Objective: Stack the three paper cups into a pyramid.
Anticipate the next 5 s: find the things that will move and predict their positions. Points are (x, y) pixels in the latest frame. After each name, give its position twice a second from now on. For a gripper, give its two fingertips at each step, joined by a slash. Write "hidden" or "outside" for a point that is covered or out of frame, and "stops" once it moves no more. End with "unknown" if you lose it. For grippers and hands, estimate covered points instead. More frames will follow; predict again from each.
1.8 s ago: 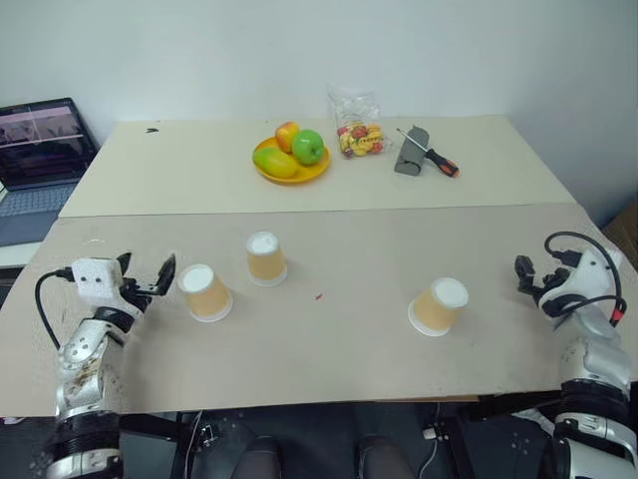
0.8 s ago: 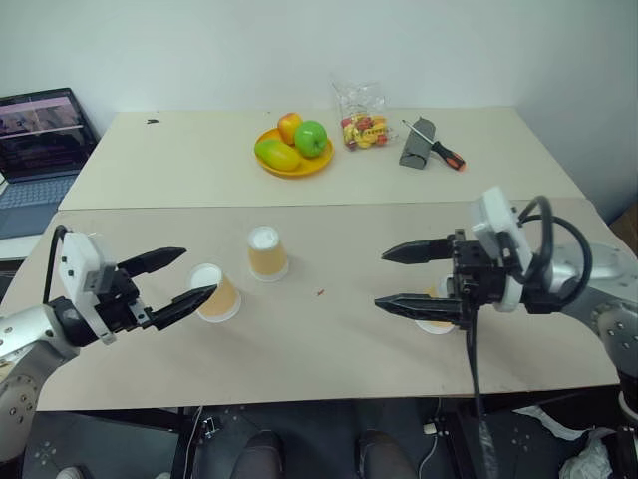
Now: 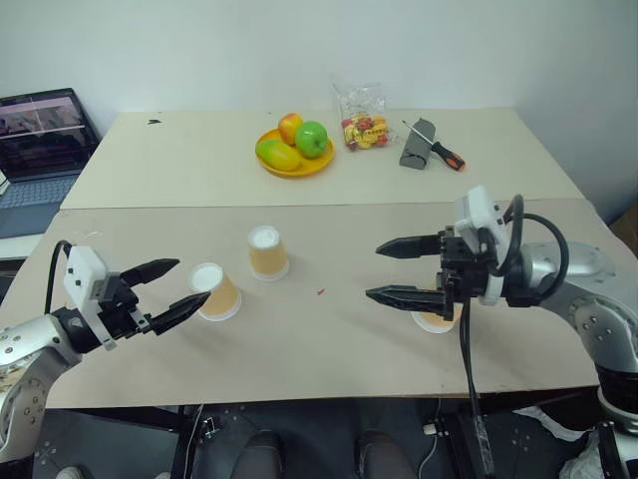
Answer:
tan paper cup: (214, 292) (217, 290) (219, 288) (220, 287) (283, 300) (335, 295) (343, 286) stops
left gripper: (180, 260)/(210, 292) (195, 267)/(225, 295) (206, 265)/(234, 290) (212, 259)/(236, 280) (286, 270)/(302, 300) (343, 266)/(357, 297) (346, 262)/(360, 300) (301, 256)/(329, 285) (255, 250)/(297, 268) (242, 237)/(284, 252) (254, 223)/(292, 237)
right gripper: (376, 250)/(365, 292) (377, 248)/(366, 290) (379, 247)/(367, 289) (380, 247)/(368, 288) (385, 244)/(369, 285) (392, 239)/(374, 280) (399, 237)/(379, 277) (394, 239)/(376, 278) stops

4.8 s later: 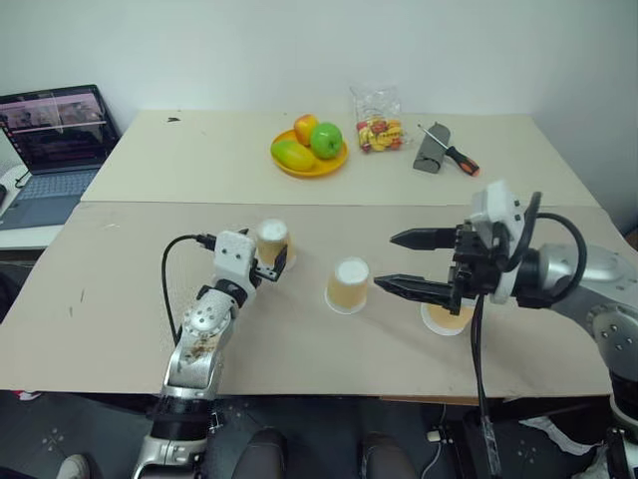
tan paper cup: (276, 246) (276, 246) (269, 245) (294, 277) (306, 285) (306, 284) (306, 280) stops
left gripper: (248, 229)/(287, 243) (263, 216)/(300, 228) (261, 216)/(289, 226) (310, 245)/(319, 276) (323, 255)/(331, 286) (322, 255)/(330, 286) (322, 253)/(330, 282) (324, 250)/(335, 280) (325, 249)/(338, 285) (306, 223)/(323, 263) (287, 198)/(307, 241)
right gripper: (390, 239)/(373, 279) (391, 239)/(373, 279) (393, 241)/(376, 279) (392, 242)/(373, 280) (403, 237)/(381, 274) (406, 235)/(385, 271) (408, 233)/(387, 271) (410, 231)/(389, 269) (411, 231)/(389, 268) (458, 236)/(429, 267) (504, 241)/(470, 266)

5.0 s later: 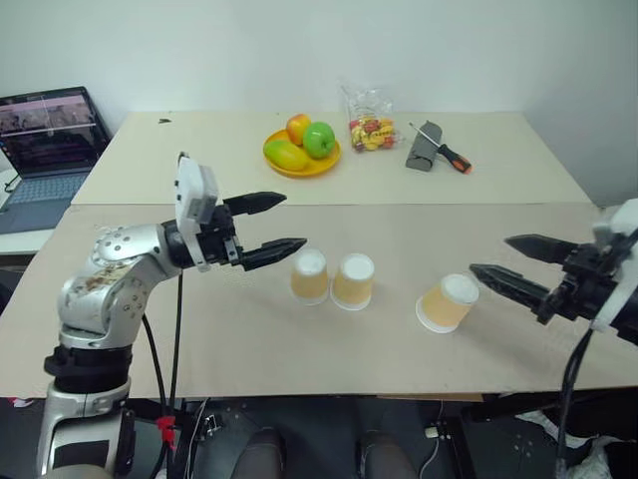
tan paper cup: (353, 281) (353, 281) (352, 281) (350, 281) (350, 281) (352, 281) (351, 281) (349, 281) (341, 277) (337, 274) (337, 274)
tan paper cup: (309, 277) (309, 277) (308, 277) (306, 277) (306, 277) (308, 277) (307, 277) (304, 277) (298, 277) stops
tan paper cup: (447, 303) (447, 303) (444, 303) (439, 300) (431, 295) (432, 292) (424, 260) (409, 208) (357, 233) (325, 247) (322, 243)
left gripper: (287, 198)/(307, 241) (281, 218)/(296, 268) (286, 224)/(299, 276) (294, 217)/(308, 268) (295, 213)/(310, 264) (295, 210)/(311, 260) (284, 211)/(302, 259) (266, 215)/(287, 259) (263, 227)/(285, 272) stops
right gripper: (504, 241)/(470, 266) (466, 250)/(436, 273) (456, 263)/(428, 282) (469, 285)/(440, 303) (456, 272)/(426, 288) (446, 265)/(419, 280) (433, 228)/(411, 251) (415, 170)/(398, 208) (355, 197)/(345, 235) (318, 213)/(313, 250) (315, 209)/(309, 244)

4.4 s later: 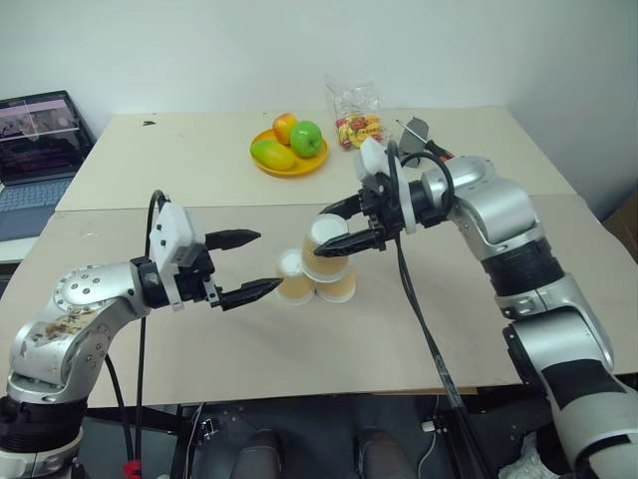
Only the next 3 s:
left gripper: (261, 235)/(283, 279) (262, 232)/(284, 276) (263, 229)/(286, 274) (263, 228)/(286, 272) (263, 226)/(287, 269) (112, 194)/(162, 199) (46, 240)/(95, 230)
right gripper: (319, 214)/(314, 251) (315, 210)/(310, 245) (312, 206)/(306, 239) (309, 204)/(305, 236) (311, 179)/(309, 213) (480, 182)/(447, 191) (511, 233)/(472, 231)

